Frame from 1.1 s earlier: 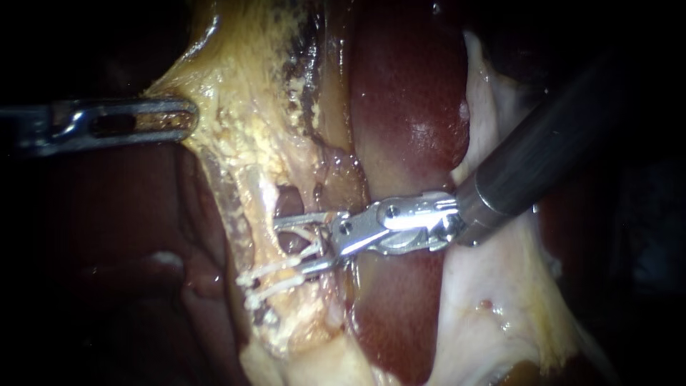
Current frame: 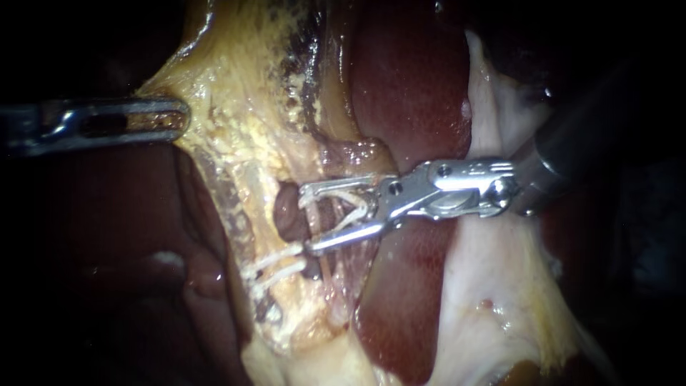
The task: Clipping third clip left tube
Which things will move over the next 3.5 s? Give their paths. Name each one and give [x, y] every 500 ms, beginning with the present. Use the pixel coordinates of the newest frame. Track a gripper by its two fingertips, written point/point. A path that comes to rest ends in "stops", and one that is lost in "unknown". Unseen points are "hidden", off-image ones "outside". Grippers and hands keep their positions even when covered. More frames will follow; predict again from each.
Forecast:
white surgical clip: [334, 213] [326, 212] [302, 227] [295, 236] [289, 238] [270, 244] [252, 231] [234, 218]
right gripper: [299, 190]/[308, 249] [292, 185]/[299, 245] [276, 203]/[274, 262] [276, 212]/[265, 272] [275, 215]/[259, 272] [256, 224]/[241, 276] [230, 217]/[224, 257] [204, 210]/[207, 238]

